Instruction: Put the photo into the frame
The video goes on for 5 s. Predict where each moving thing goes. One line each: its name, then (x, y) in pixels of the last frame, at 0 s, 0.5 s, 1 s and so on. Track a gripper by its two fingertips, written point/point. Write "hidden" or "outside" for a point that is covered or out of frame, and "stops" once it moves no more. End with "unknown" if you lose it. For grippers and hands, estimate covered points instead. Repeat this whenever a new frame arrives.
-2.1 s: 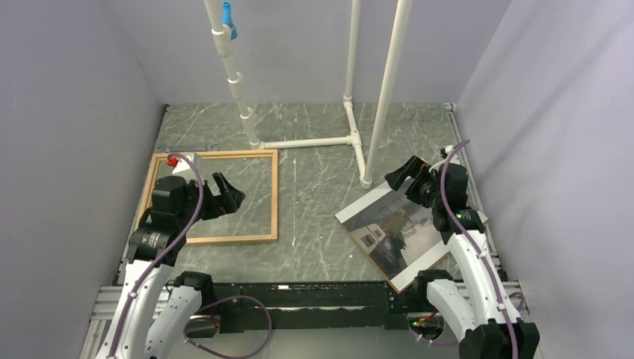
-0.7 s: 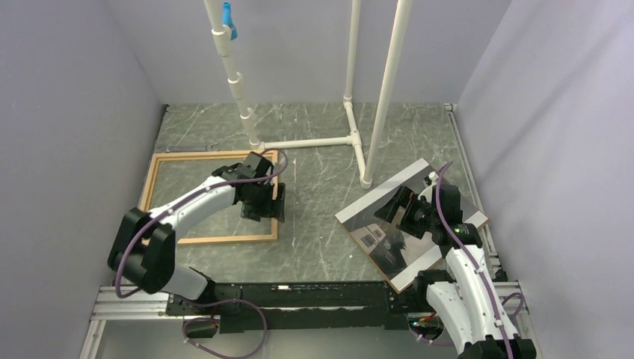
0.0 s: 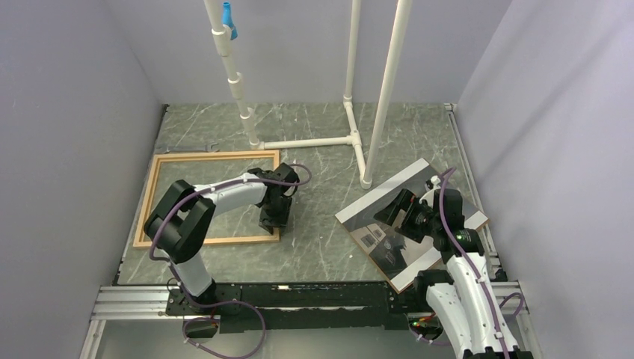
wooden picture frame: (212, 196) (229, 202) (246, 215) (246, 215) (246, 215) (246, 215) (245, 215) (243, 216) (249, 215) (268, 214) (293, 203)
robot's left gripper: (273, 232)/(282, 233) (282, 257)/(282, 257) (286, 273)/(311, 281) (287, 261)/(309, 264) (273, 256)/(296, 258) (270, 259)/(295, 260) (266, 260)/(290, 262) (263, 261)/(287, 262) (262, 259)/(286, 260) (254, 259)/(280, 258) (255, 259)/(282, 258)
robot's right gripper: (376, 215)/(395, 228) (376, 217)/(395, 229) (374, 218)/(393, 230) (357, 218)/(375, 223) (324, 184)/(343, 183) (296, 184)/(315, 178) (290, 187)/(306, 178) (297, 192)/(299, 191) (310, 204)/(311, 203) (330, 221)/(331, 221) (350, 227)/(351, 227)

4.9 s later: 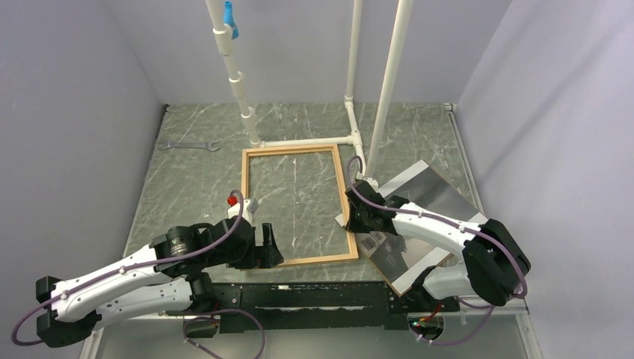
wooden picture frame: (294, 203) (281, 204) (272, 206) (270, 206) stops
robot's left gripper: (255, 259)/(282, 258) (255, 260)/(283, 259) (255, 259)/(282, 258) (254, 261)/(281, 259) (256, 261)/(282, 260) (271, 262)/(298, 264) (295, 258)/(320, 261) (294, 252)/(319, 255) (314, 230)/(336, 235) (334, 205)/(356, 211) (336, 205)/(357, 212)
robot's right gripper: (350, 227)/(351, 227) (336, 228)/(337, 228) (311, 226)/(328, 225) (305, 234)/(326, 234) (300, 240)/(321, 239) (313, 235)/(338, 236) (335, 234)/(360, 238) (339, 231)/(364, 236) (363, 222)/(386, 236) (385, 221)/(405, 240) (396, 232)/(418, 253)

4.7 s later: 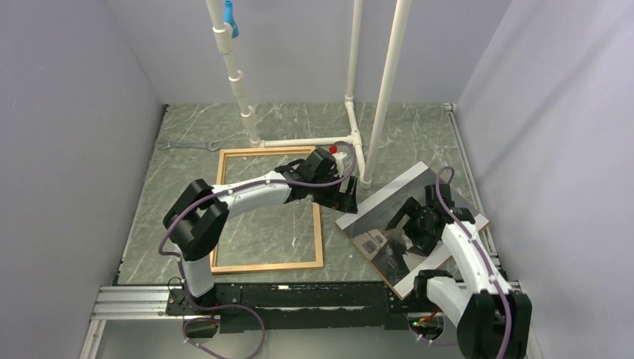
robot's left gripper: (335, 204)/(356, 211) (336, 206)/(357, 213) (341, 210)/(361, 215) (345, 215)/(362, 217) (345, 210)/(362, 213) (331, 216)/(351, 220) (325, 215)/(348, 222) (325, 214)/(347, 221) (324, 208)/(346, 214) (331, 203)/(352, 207) (337, 205)/(356, 209)
robot's right gripper: (388, 229)/(409, 249) (405, 228)/(427, 251) (421, 226)/(436, 253) (414, 228)/(428, 255) (407, 230)/(422, 255) (409, 229)/(424, 254) (424, 226)/(439, 254) (443, 233)/(453, 261) (454, 233)/(460, 260) (438, 229)/(446, 254) (432, 227)/(442, 251)

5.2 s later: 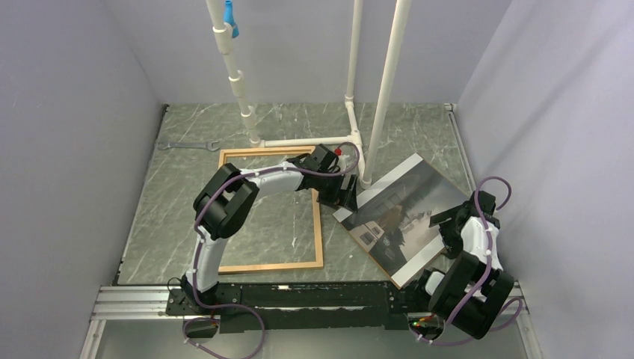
robot's left gripper: (339, 208)/(357, 212) (338, 210)/(356, 213) (346, 212)/(365, 219) (334, 203)/(355, 210) (338, 205)/(357, 212) (339, 212)/(359, 221) (349, 226)/(366, 243) (370, 246)/(381, 276) (379, 252)/(390, 283) (380, 244)/(393, 272) (379, 244)/(391, 268)
robot's right gripper: (431, 227)/(442, 251) (430, 227)/(442, 251) (426, 231)/(438, 255) (424, 232)/(436, 256) (421, 233)/(434, 257) (422, 229)/(435, 254) (421, 227)/(435, 251) (418, 220)/(432, 244) stops

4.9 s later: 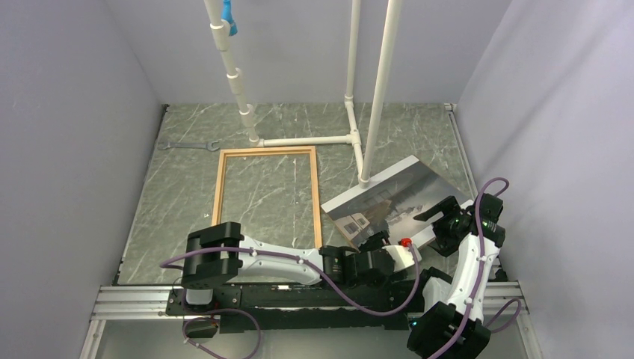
robot's left gripper: (379, 244)/(391, 268) (381, 247)/(388, 260) (384, 248)/(386, 250) (385, 245)/(385, 245) (380, 239)/(380, 239) (379, 236)/(379, 236) (379, 236)/(379, 236) (379, 235)/(379, 236) (369, 216)/(383, 242) (365, 209)/(382, 237) (359, 209)/(377, 236)
robot's right gripper: (415, 217)/(428, 241) (415, 217)/(427, 241) (413, 216)/(426, 241) (413, 210)/(427, 234) (403, 226)/(416, 251) (401, 224)/(412, 249) (401, 215)/(407, 239) (402, 216)/(404, 231) (403, 221)/(404, 223) (407, 213)/(407, 216) (406, 214)/(407, 216)

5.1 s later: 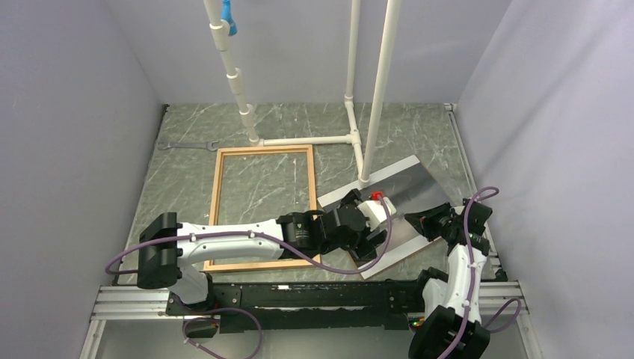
clear plastic sheet: (394, 207) (406, 196) (416, 173) (426, 149) (435, 120) (426, 86) (365, 98) (357, 107) (327, 125) (329, 156) (329, 162)
robot's left gripper: (358, 209)/(376, 235) (339, 199)/(361, 219) (318, 195)/(341, 210) (285, 191)/(309, 197) (269, 192)/(293, 194) (267, 194)/(291, 197) (266, 195)/(290, 198) (250, 195)/(276, 196) (237, 209)/(264, 208) (239, 223)/(265, 221) (205, 222)/(232, 214)
robot's right gripper: (406, 215)/(407, 216) (419, 195)/(419, 195) (421, 183)/(421, 183) (421, 162)/(421, 162) (428, 128)/(428, 128) (426, 118)/(426, 118) (421, 145)/(421, 145) (415, 128)/(415, 128) (382, 131)/(382, 131) (367, 156)/(367, 156) (365, 162)/(365, 162)

